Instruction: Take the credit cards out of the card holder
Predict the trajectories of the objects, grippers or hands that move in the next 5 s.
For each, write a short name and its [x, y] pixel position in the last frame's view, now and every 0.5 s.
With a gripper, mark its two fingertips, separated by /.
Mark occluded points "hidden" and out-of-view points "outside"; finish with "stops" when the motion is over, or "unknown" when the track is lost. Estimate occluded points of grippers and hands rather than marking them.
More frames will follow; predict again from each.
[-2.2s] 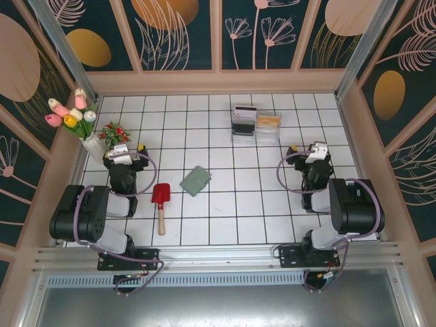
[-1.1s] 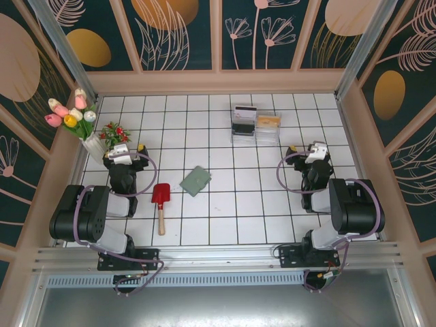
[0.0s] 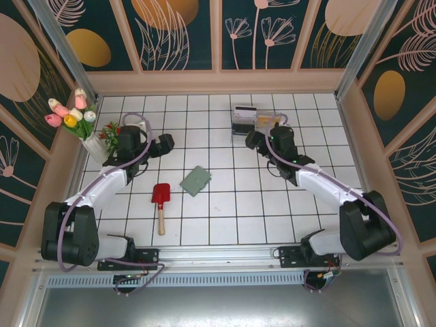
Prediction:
green card holder: [196, 181] [196, 181] [199, 180] [204, 179] [206, 178] [207, 178] [208, 177] [210, 175] [212, 171] stops
robot's left gripper: [150, 145]/[169, 139] [180, 172]/[191, 169] [184, 185]/[192, 182] [198, 187]/[204, 184] [195, 181]/[200, 178] [195, 181]/[201, 177] [198, 182]/[203, 178] [202, 178]/[205, 175] [207, 168]/[208, 167] stops
robot's right gripper: [252, 136]/[271, 145] [235, 141]/[253, 151] [230, 142]/[247, 153] [230, 144]/[248, 155] [220, 151]/[239, 160] [213, 165]/[224, 169] [210, 174]/[218, 176] [212, 172]/[219, 175] [217, 160]/[224, 163] [215, 160]/[220, 162] [214, 164]/[220, 166]

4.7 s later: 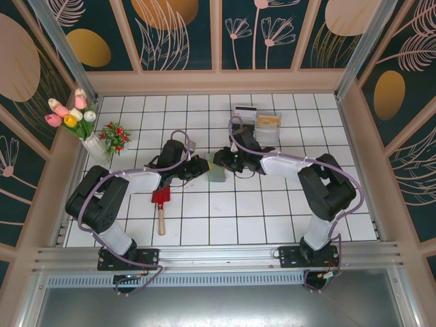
green card holder: [215, 168] [214, 169] [213, 169] [212, 166] [213, 167] [215, 167] [220, 167] [224, 168] [228, 169] [230, 170] [231, 171]
robot's left gripper: [209, 167]/[210, 167] [209, 170]/[209, 169] [207, 167]/[208, 167] [207, 167]/[207, 167] [207, 168]/[208, 168] [202, 168]/[211, 163] [193, 155]/[208, 147] [191, 158]/[206, 148] [206, 163]/[218, 156] [213, 163]/[225, 156] [214, 168]/[226, 161]
robot's right gripper: [214, 161]/[219, 164] [215, 166]/[222, 169] [224, 169]/[231, 170] [222, 164]/[230, 166] [221, 165]/[227, 166] [225, 165]/[226, 165] [228, 154]/[228, 154] [231, 153]/[232, 153] [253, 169]/[254, 169] [257, 174]/[257, 174] [257, 174]/[257, 175]

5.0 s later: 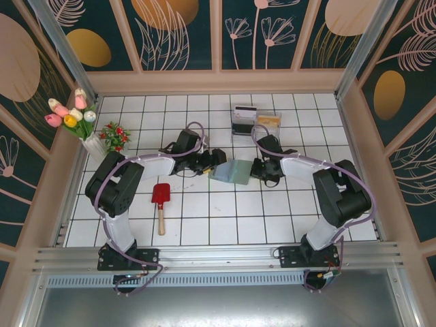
robot's left gripper: [214, 167]/[226, 161] [216, 169]/[227, 164] [218, 170]/[228, 165] [221, 171]/[231, 167] [230, 173]/[239, 169] [231, 173]/[239, 171] [232, 173]/[236, 171] [231, 172]/[235, 171] [223, 164]/[230, 162] [222, 169]/[230, 167] [223, 174]/[232, 170]
robot's right gripper: [257, 174]/[257, 175] [256, 174]/[257, 174] [256, 173]/[256, 174] [255, 173]/[256, 173] [254, 172]/[254, 172] [258, 154]/[265, 158] [246, 162]/[250, 163] [246, 166]/[250, 168] stops

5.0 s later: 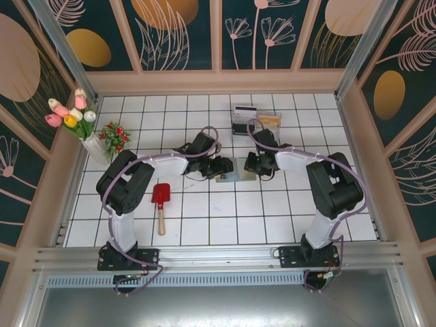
robot's left gripper: [223, 174]/[232, 170] [227, 172]/[236, 168] [233, 168]/[241, 165] [238, 167]/[246, 164] [239, 169]/[245, 166] [237, 167]/[239, 166] [220, 159]/[223, 158] [225, 165]/[226, 164] [241, 163]/[241, 163] [238, 164]/[239, 164] [230, 161]/[231, 161]
robot's right gripper: [248, 168]/[252, 169] [248, 168]/[252, 169] [248, 167]/[252, 168] [259, 153]/[264, 156] [257, 152]/[263, 156] [248, 154]/[251, 156] [231, 153]/[233, 154] [228, 157]/[230, 158] [239, 160]/[240, 160] [241, 163]/[241, 163] [242, 165]/[242, 165]

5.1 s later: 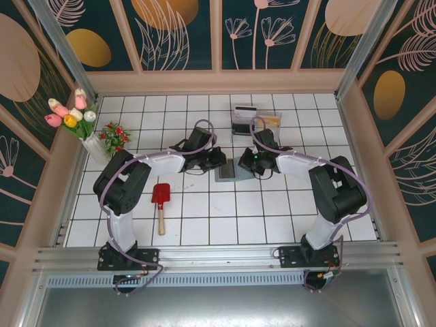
robot's left gripper: [225, 162]/[226, 161] [219, 166]/[220, 165] [218, 168]/[219, 167] [219, 167]/[219, 167] [220, 164]/[220, 164] [221, 161]/[221, 161] [221, 167]/[222, 167] stops

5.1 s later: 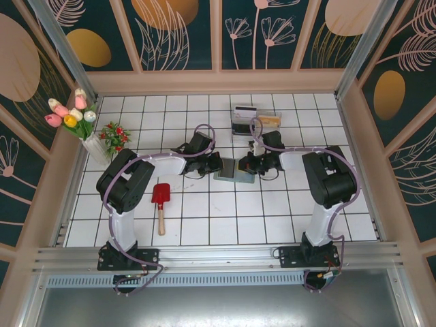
robot's right gripper: [237, 168]/[238, 168] [230, 163]/[233, 165] [230, 166]/[233, 168] [234, 169]/[237, 171] [232, 171]/[235, 172] [232, 172]/[234, 173] [236, 173]/[237, 173] [235, 175]/[236, 176] [240, 167]/[242, 168] [231, 163]/[233, 164] [230, 170]/[232, 172]

